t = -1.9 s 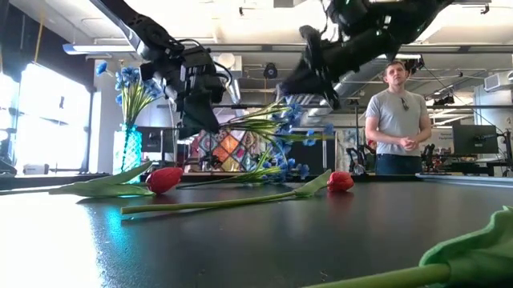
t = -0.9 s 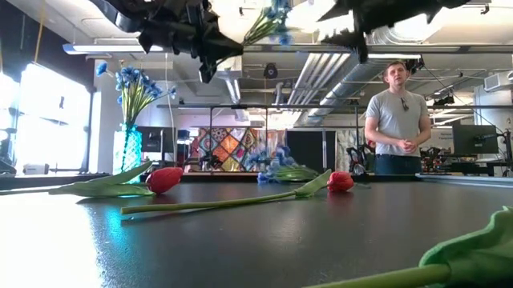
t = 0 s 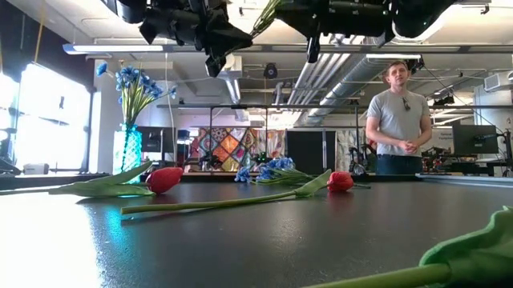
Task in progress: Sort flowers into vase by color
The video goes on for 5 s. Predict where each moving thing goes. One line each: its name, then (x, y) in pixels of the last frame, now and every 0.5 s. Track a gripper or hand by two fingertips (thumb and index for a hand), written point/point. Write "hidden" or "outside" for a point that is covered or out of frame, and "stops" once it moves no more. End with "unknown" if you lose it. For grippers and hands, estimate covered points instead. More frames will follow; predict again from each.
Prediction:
blue flower bunch: (266, 14) (269, 32) (267, 42) (265, 40) (256, 30) (244, 24) (236, 18) (227, 15) (205, 14) (166, 17) (138, 23)
left gripper: (252, 38)/(252, 42) (251, 42)/(250, 59) (265, 30)/(261, 50) (276, 44)/(274, 49) (261, 34)/(260, 39) (245, 23)/(243, 28) (235, 14)/(234, 18) (230, 5)/(228, 8) (205, 4)/(204, 6) (166, 17)/(165, 22) (137, 32)/(136, 36)
right gripper: (273, 9)/(274, 14) (274, 31)/(274, 36) (274, 42)/(275, 46) (274, 38)/(275, 43) (275, 42)/(277, 54) (273, 18)/(276, 36) (276, 8)/(276, 29) (283, 39)/(282, 55) (286, 77)/(293, 89) (290, 81)/(296, 93) (292, 83)/(298, 94)
hand on the left: (410, 142)/(415, 146) (410, 142)/(416, 146) (410, 142)/(417, 147) (410, 143)/(416, 148) (406, 145)/(410, 150) (403, 144)/(408, 150) (396, 144)/(402, 150) (380, 145)/(385, 151) (366, 148)/(372, 153) outside (353, 145)/(358, 148)
hand on the right: (411, 142)/(406, 149) (411, 142)/(406, 149) (413, 142)/(406, 150) (414, 142)/(409, 150) (429, 155)/(429, 162) (434, 161)/(435, 168) (434, 165)/(436, 173) (421, 164)/(424, 170) (407, 162)/(411, 168) (405, 163)/(408, 170) (405, 156)/(409, 163)

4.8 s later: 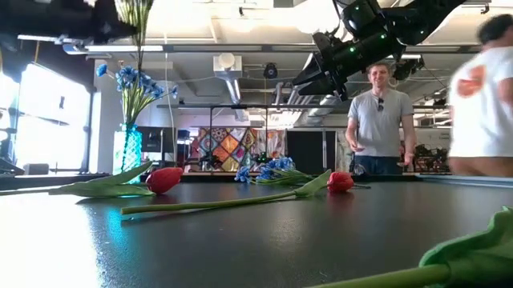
blue flower bunch: (139, 20) (136, 28) (134, 37) (135, 48) (140, 64) (142, 82) (141, 86) (143, 85) (146, 84) stops
left gripper: (139, 29)/(138, 33) (134, 37)/(133, 41) (129, 45)/(129, 49) (128, 58)/(127, 62) (130, 77)/(129, 81) (128, 96)/(127, 100) (126, 105)/(124, 109) (130, 107)/(128, 111) (134, 104)/(131, 108) (137, 103)/(129, 109) (139, 103)/(126, 110)
right gripper: (292, 82)/(297, 94) (292, 83)/(298, 94) (292, 84)/(298, 95) (293, 85)/(298, 95) (293, 85)/(298, 95) (293, 87)/(299, 97) (296, 110)/(303, 119) stops
hand on the left: (358, 146)/(363, 149) (346, 143)/(349, 147) (333, 141)/(335, 146) (319, 141)/(320, 146) (309, 144)/(308, 149) (318, 147)/(320, 153) (332, 146)/(334, 150) (339, 138)/(343, 144) (337, 125)/(341, 130) (331, 119)/(335, 123) (337, 119)/(341, 122)
hand on the right: (406, 158)/(409, 166) (404, 153)/(409, 159) (401, 147)/(410, 153) (386, 146)/(393, 152) (359, 151)/(359, 158) (363, 154)/(363, 162) (376, 157)/(375, 164) (380, 150)/(380, 158) (378, 133)/(376, 140) (393, 125)/(394, 129) (415, 115)/(426, 117)

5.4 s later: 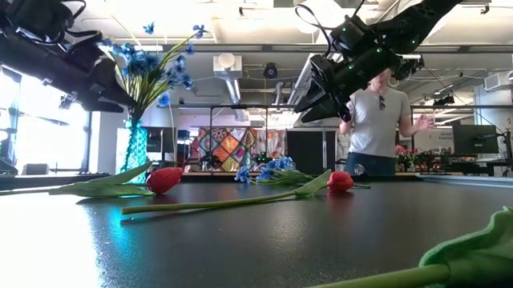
blue flower bunch: (285, 173) (285, 173) (285, 173) (285, 173) (285, 173) (282, 171) (274, 143) (262, 99) (260, 80) (266, 81) (262, 43)
left gripper: (137, 104)/(125, 111) (137, 103)/(125, 111) (135, 91)/(123, 102) (127, 87)/(115, 103) (109, 101)/(91, 119) (100, 101)/(75, 126) (108, 81)/(85, 112) (122, 55)/(104, 92) (146, 37)/(133, 78) (174, 28)/(165, 72) (182, 12)/(181, 46)
right gripper: (293, 111)/(301, 121) (293, 110)/(301, 121) (304, 121)/(312, 132) (315, 137)/(323, 148) (314, 165)/(324, 171) (312, 176)/(320, 178) (305, 149)/(309, 152) (288, 107)/(291, 111) (286, 88)/(288, 92) (295, 85)/(298, 89) (287, 42)/(289, 46)
hand on the left: (345, 121)/(347, 125) (335, 117)/(331, 120) outside outside outside (297, 117)/(293, 114) (302, 121)/(301, 121) (312, 129)/(313, 132) (323, 126)/(327, 130) (325, 102)/(328, 100) (308, 90)/(305, 84)
hand on the right: (422, 117)/(433, 119) (423, 90)/(426, 84) (422, 94)/(426, 89) (412, 108)/(416, 106) (388, 116)/(392, 114) outside outside outside (392, 116)/(402, 116) (404, 104)/(413, 99) (407, 95)/(417, 88)

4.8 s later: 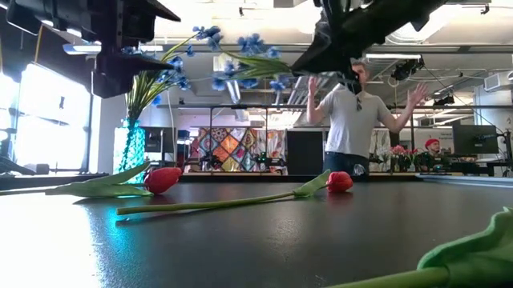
blue flower bunch: (263, 66) (261, 8) hidden hidden hidden (228, 3) (168, 17) (137, 28) (123, 35) stops
left gripper: (181, 20)/(176, 67) (183, 0)/(189, 14) outside outside outside outside (165, 18)/(163, 22) (149, 22)/(145, 26) (134, 26)/(130, 29) (133, 25)/(129, 28) (138, 24)/(133, 27)
right gripper: (290, 68)/(293, 72) (282, 2)/(284, 8) outside outside outside (251, 32)/(256, 51) (262, 67)/(273, 81) (267, 82)/(278, 93) (270, 87)/(279, 99) stops
hand on the left: (316, 82)/(313, 76) (297, 102)/(293, 96) (291, 107)/(285, 104) (285, 112)/(277, 112) (306, 119)/(310, 121) (330, 108)/(338, 108) (351, 106)/(362, 105) (391, 107)/(403, 108) (417, 111)/(430, 112) (415, 116)/(427, 116) (412, 117)/(424, 117)
hand on the right: (411, 92)/(422, 83) (402, 100)/(411, 96) (388, 105)/(397, 103) (374, 111)/(383, 110) (369, 125)/(378, 127) outside (398, 148)/(406, 153) (410, 156)/(417, 162) (419, 162)/(425, 169) outside outside

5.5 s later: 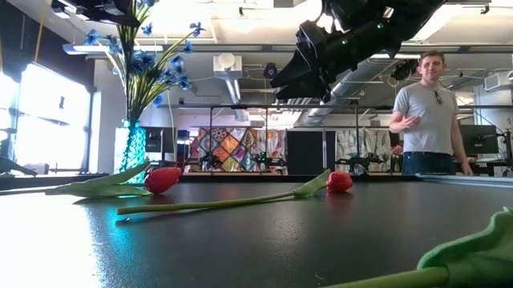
blue flower bunch: (130, 30) (135, 21) (140, 12) (140, 6) (136, 6) (136, 6) (137, 7) (137, 8) (138, 10) (138, 12) (138, 26)
right gripper: (269, 84)/(276, 96) (229, 90)/(238, 102) (189, 95)/(200, 107) (154, 105)/(168, 118) (135, 120)/(150, 135) (135, 130)/(153, 142) (133, 132)/(148, 144) (135, 136)/(149, 146) (137, 139)/(149, 148) (137, 143)/(150, 150) (155, 138)/(168, 150)
hand on the left: (409, 118)/(420, 118) (410, 117)/(421, 119) (411, 116)/(422, 120) (400, 119)/(411, 123) (372, 125)/(382, 130) (350, 123)/(357, 129) (338, 117)/(341, 123) (322, 116)/(325, 122) (305, 114)/(309, 121) (295, 113)/(300, 120) (307, 112)/(314, 118)
hand on the right: (464, 168)/(469, 174) (461, 168)/(466, 174) (458, 169)/(463, 174) (451, 168)/(455, 174) (437, 167)/(441, 174) (422, 167)/(424, 174) (405, 167)/(405, 174) (395, 167)/(396, 174) (385, 166)/(387, 174) (379, 166)/(382, 174) (388, 167)/(391, 174)

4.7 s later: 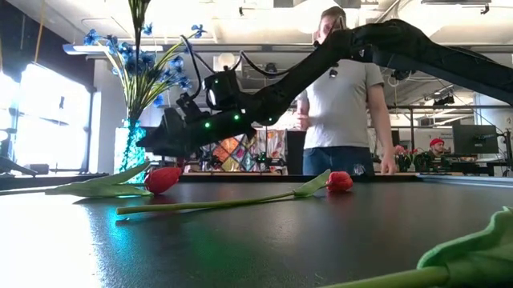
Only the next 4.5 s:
blue flower bunch: (148, 86) (148, 86) (148, 86) (148, 86) (148, 86) (148, 86) (148, 86) (147, 86) (135, 86) (148, 88)
blue flower bunch: (139, 14) (138, 34) (143, 37) (144, 8) (146, 16) (147, 32) (150, 40) (149, 46) (144, 61) (144, 59)
turquoise glass vase with blue flowers: (129, 151) (129, 151) (129, 151) (129, 151) (129, 151) (129, 151) (129, 151) (128, 151) (116, 152) (123, 151)
left gripper: outside (147, 26)/(143, 28) (154, 28)/(150, 30) outside outside (159, 22)/(155, 25) (162, 30)/(158, 32) (162, 34)/(158, 37) (157, 49)/(152, 51) (153, 46)/(148, 47)
right gripper: (135, 143)/(151, 152) (168, 135)/(180, 149) (174, 138)/(184, 150) (192, 125)/(197, 141) (194, 123)/(199, 139) (189, 126)/(195, 142) (216, 125)/(220, 138) (216, 126)/(220, 138) (220, 130)/(223, 142) (220, 130)/(224, 143)
hand on the left: (301, 114)/(305, 119) (311, 110)/(320, 118) (314, 109)/(323, 118) (316, 109)/(325, 120) (316, 110)/(325, 122) (317, 111)/(325, 123) (322, 114)/(329, 128) stops

